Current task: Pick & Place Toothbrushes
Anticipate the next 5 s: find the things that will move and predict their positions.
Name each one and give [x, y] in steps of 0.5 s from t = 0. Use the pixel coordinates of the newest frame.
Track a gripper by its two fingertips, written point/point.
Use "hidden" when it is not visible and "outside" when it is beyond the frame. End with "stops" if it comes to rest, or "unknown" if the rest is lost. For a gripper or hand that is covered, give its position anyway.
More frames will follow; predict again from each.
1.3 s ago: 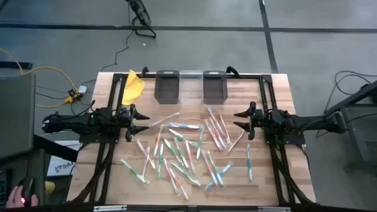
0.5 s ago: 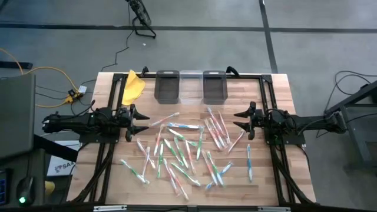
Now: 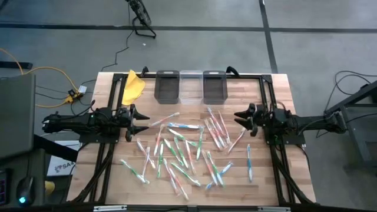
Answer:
blue wrapped toothbrush: [249, 163] [249, 163] [249, 163] [249, 163] [249, 163] [252, 163] [247, 150] [229, 113] [218, 84] [216, 79] [214, 84]
robot's right gripper: [234, 119]/[234, 115] [236, 121]/[237, 120] [245, 153]/[251, 153] [249, 158]/[255, 157] [247, 155]/[253, 154] [250, 154]/[252, 154] [247, 146]/[247, 146] [224, 100]/[224, 100] [212, 71]/[212, 71] [212, 71]/[212, 71] [212, 77]/[213, 77]

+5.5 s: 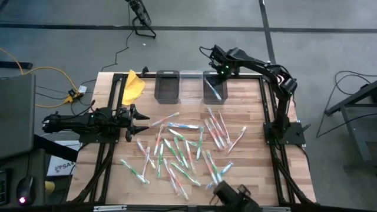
pink wrapped toothbrush: [237, 140] [237, 140] [237, 140] [237, 140] [237, 140] [236, 139] [231, 126] [226, 105] [199, 79] [188, 79] [191, 84]
robot's right gripper: [218, 86]/[222, 84] [231, 108]/[236, 103] [240, 122]/[246, 119] [238, 131]/[244, 131] [238, 133]/[244, 134] [235, 137]/[241, 136] [242, 133]/[243, 133] [218, 97]/[219, 97] [195, 74]/[195, 74] [186, 76]/[187, 76] [193, 84]/[195, 83]

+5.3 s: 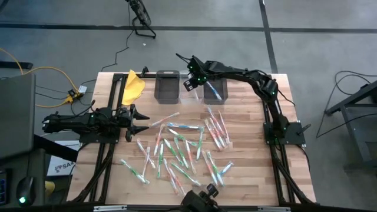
pink wrapped toothbrush: [224, 128] [224, 128] [224, 128] [225, 128] [226, 122] [218, 108] [200, 96] [191, 90] [186, 87] stops
robot's right gripper: [192, 85]/[196, 83] [208, 100]/[215, 96] [220, 116]/[226, 114] [222, 119]/[228, 117] [223, 113]/[223, 112] [205, 95]/[205, 95] [187, 72]/[187, 71] [184, 72]/[185, 71] [193, 78]/[196, 76] [211, 100]/[214, 97] [218, 117]/[221, 114]

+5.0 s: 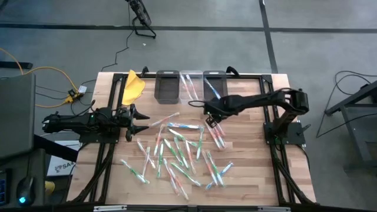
pink wrapped toothbrush: [216, 122] [216, 122] [216, 122] [217, 121] [215, 120] [205, 106] [192, 84] [185, 77] [186, 81] [190, 85] [191, 86]
robot's right gripper: [218, 117]/[221, 114] [217, 120]/[220, 117] [214, 121]/[218, 119] [216, 122]/[218, 120] [214, 120]/[214, 120] [202, 114]/[202, 114] [192, 84]/[192, 84] [180, 80]/[180, 80] [187, 84]/[187, 83] [193, 85]/[193, 85] [192, 86]/[195, 85]

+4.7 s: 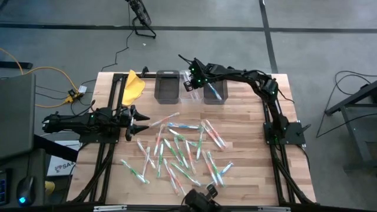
red wrapped toothbrush: [212, 135] [212, 135] [212, 135] [212, 135] [212, 135] [212, 135] [213, 135] [214, 130] [203, 109] [193, 87] [190, 85]
robot's right gripper: [192, 86]/[193, 86] [197, 92]/[202, 90] [210, 114]/[213, 109] [213, 131]/[216, 127] [209, 136]/[213, 132] [210, 135]/[214, 132] [211, 135]/[213, 133] [214, 129]/[214, 129] [204, 119]/[204, 119] [194, 89]/[194, 89] [189, 84]/[189, 84]

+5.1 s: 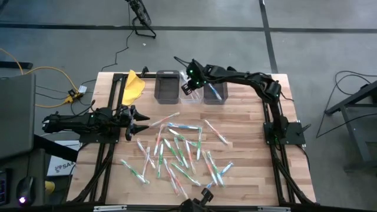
red wrapped toothbrush: [216, 132] [216, 132] [216, 132] [216, 132] [216, 132] [216, 132] [216, 132] [214, 126] [209, 116] [196, 92] [189, 80]
robot's right gripper: [189, 86]/[190, 86] [190, 87]/[193, 85] [191, 84]/[196, 80] [205, 100]/[209, 95] [213, 123]/[216, 118] [215, 132]/[219, 126] [214, 134]/[218, 129] [215, 132]/[216, 132] [205, 115]/[205, 115] [192, 83]/[192, 83] [189, 81]/[189, 80]

